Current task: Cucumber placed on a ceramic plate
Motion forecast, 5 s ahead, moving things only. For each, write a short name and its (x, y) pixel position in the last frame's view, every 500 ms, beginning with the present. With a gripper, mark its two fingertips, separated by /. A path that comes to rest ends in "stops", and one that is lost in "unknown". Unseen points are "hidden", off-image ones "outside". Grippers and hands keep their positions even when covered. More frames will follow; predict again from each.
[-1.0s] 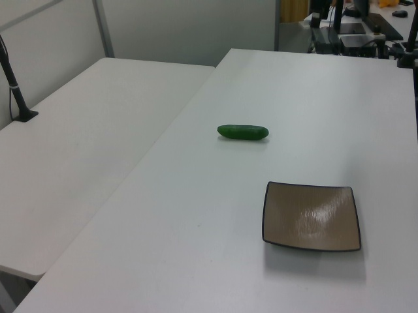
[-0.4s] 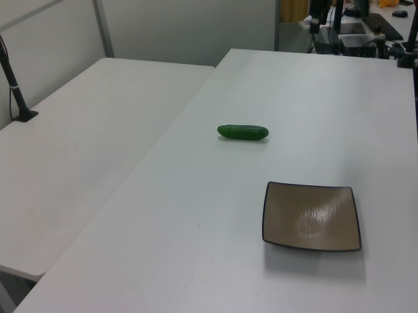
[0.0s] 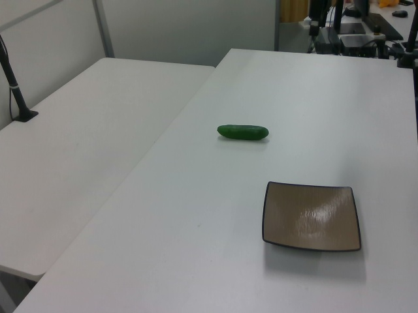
green cucumber: (243, 132) (243, 132) (243, 132) (243, 132) (243, 132) (243, 131) (248, 114) (272, 83) (308, 89) (321, 146) (315, 195)
gripper: (320, 28)/(314, 37) (292, 34)/(283, 43) (262, 60)/(252, 70) (249, 100)/(241, 114) (249, 119)/(242, 134) (250, 129)/(246, 140) (248, 119)/(245, 126) (280, 76)/(277, 82) (315, 85)/(316, 90) (332, 143)/(334, 152) (322, 192)/(322, 201)

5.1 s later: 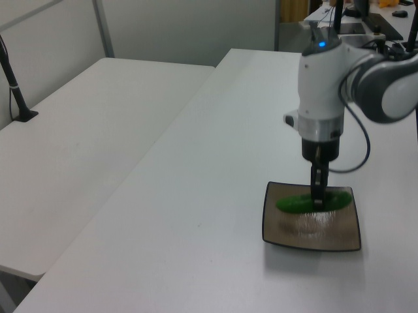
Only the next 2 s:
green cucumber: (313, 203) (311, 217) (310, 221) stops
gripper: (321, 198)/(320, 208) (317, 216)/(316, 226) (314, 197)/(311, 219) (311, 112)/(301, 130) (324, 51)/(308, 63)

